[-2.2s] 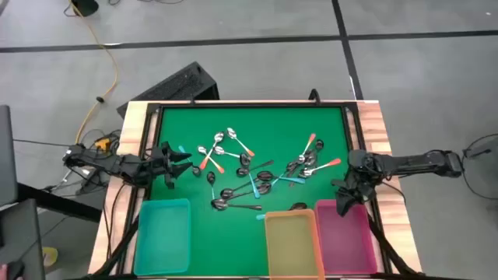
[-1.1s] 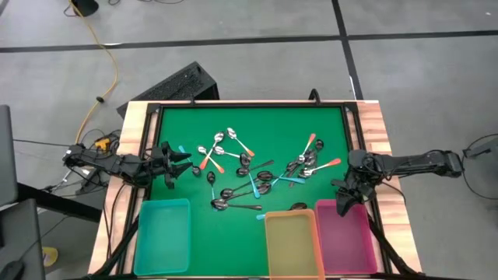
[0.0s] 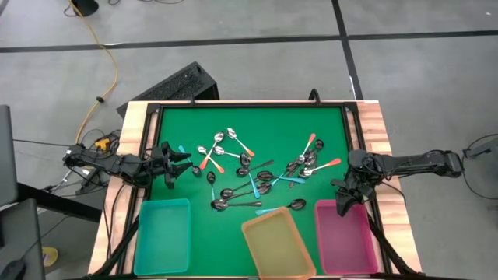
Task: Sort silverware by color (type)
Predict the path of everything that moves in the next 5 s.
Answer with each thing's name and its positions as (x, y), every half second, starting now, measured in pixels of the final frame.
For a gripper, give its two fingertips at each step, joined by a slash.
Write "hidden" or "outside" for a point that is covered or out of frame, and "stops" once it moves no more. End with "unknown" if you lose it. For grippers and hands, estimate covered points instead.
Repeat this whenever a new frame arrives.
orange plastic tray: (278, 244) (292, 243) stops
robot's left gripper: (192, 157)/(193, 164) (192, 157)/(193, 164) (192, 157)/(193, 164) (192, 157)/(193, 164) (192, 157)/(193, 164) (192, 157)/(193, 164) (189, 150)/(191, 156) (189, 150)/(191, 156) (185, 144)/(189, 150) stops

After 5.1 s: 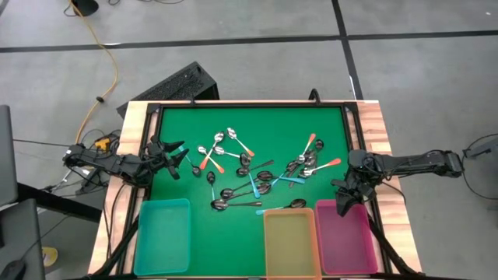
robot's right gripper: (342, 217)/(338, 214) (342, 217)/(338, 214) (342, 217)/(338, 214) (343, 217)/(339, 214) (335, 212)/(332, 209) (335, 211)/(333, 207) (335, 211)/(333, 207) (334, 211)/(331, 207) (338, 211)/(333, 206) (308, 167)/(307, 161) (308, 153)/(308, 149)

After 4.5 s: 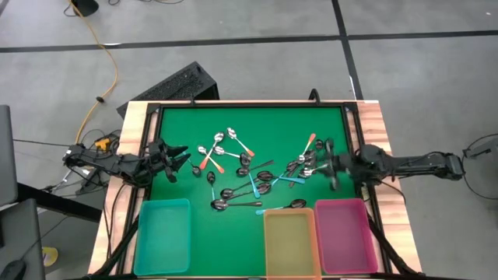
robot's left gripper: (188, 149)/(191, 155) (188, 148)/(190, 154) (182, 142)/(181, 148) (172, 129)/(174, 134) (171, 122)/(175, 128) (171, 117)/(176, 127) (184, 125)/(189, 136) (194, 131)/(199, 143) stops
robot's right gripper: (308, 167)/(307, 161) (308, 153)/(308, 149) (308, 151)/(308, 148) (315, 130)/(316, 126) (305, 121)/(308, 116) (290, 129)/(296, 119) (290, 135)/(295, 125) (290, 151)/(294, 141) (278, 175)/(279, 165) (273, 181)/(274, 170) (272, 180)/(273, 171)

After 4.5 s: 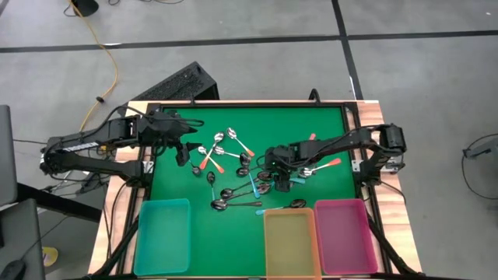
blue-handled dark spoon: (280, 178) (279, 172) (277, 166) (275, 158) (274, 159) (324, 186) (330, 207) (337, 228) (342, 244) (338, 240) (334, 236)
robot's left gripper: (197, 132)/(202, 144) (197, 132)/(202, 144) (197, 130)/(201, 142) (194, 124)/(200, 135) (197, 120)/(203, 132) (198, 122)/(204, 132) (197, 121)/(204, 131) (197, 121)/(203, 131) (198, 124)/(204, 134) (199, 127)/(204, 137) (200, 128)/(204, 139)
robot's right gripper: (273, 181)/(274, 170) (272, 180)/(273, 171) (272, 172)/(272, 172) (266, 156)/(267, 156) (268, 159)/(268, 158) (307, 177)/(308, 177) (331, 212)/(333, 212) (332, 225)/(333, 225) (333, 227)/(337, 226) (323, 219)/(331, 215) (309, 174)/(314, 167)

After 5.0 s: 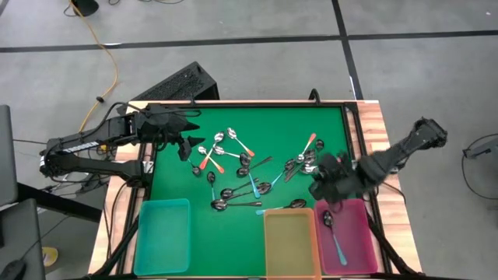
robot's right gripper: (309, 174)/(314, 167) (276, 145)/(280, 138) (245, 141)/(249, 134) (233, 141)/(236, 134) (235, 144)/(239, 137) (238, 143)/(242, 137) (238, 143)/(242, 137) (238, 144)/(242, 136) (239, 145)/(244, 137) (242, 144)/(246, 139) (243, 143)/(243, 143)

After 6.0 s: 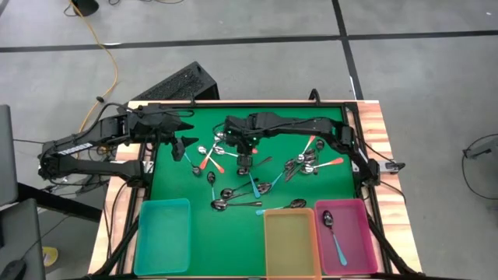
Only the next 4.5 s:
robot's left gripper: (194, 128)/(198, 139) (192, 129)/(197, 140) (192, 129)/(197, 141) (193, 130)/(197, 141) (195, 128)/(199, 139) (217, 126)/(220, 138) (233, 133)/(232, 144) (240, 134)/(238, 145) (238, 140)/(236, 148) (236, 146)/(236, 146)
robot's right gripper: (240, 151)/(241, 147) (233, 146)/(237, 135) (236, 146)/(241, 135) (238, 144)/(241, 137) (235, 142)/(235, 141) (248, 125)/(249, 124) (267, 130)/(267, 129) (271, 133)/(272, 132) stops

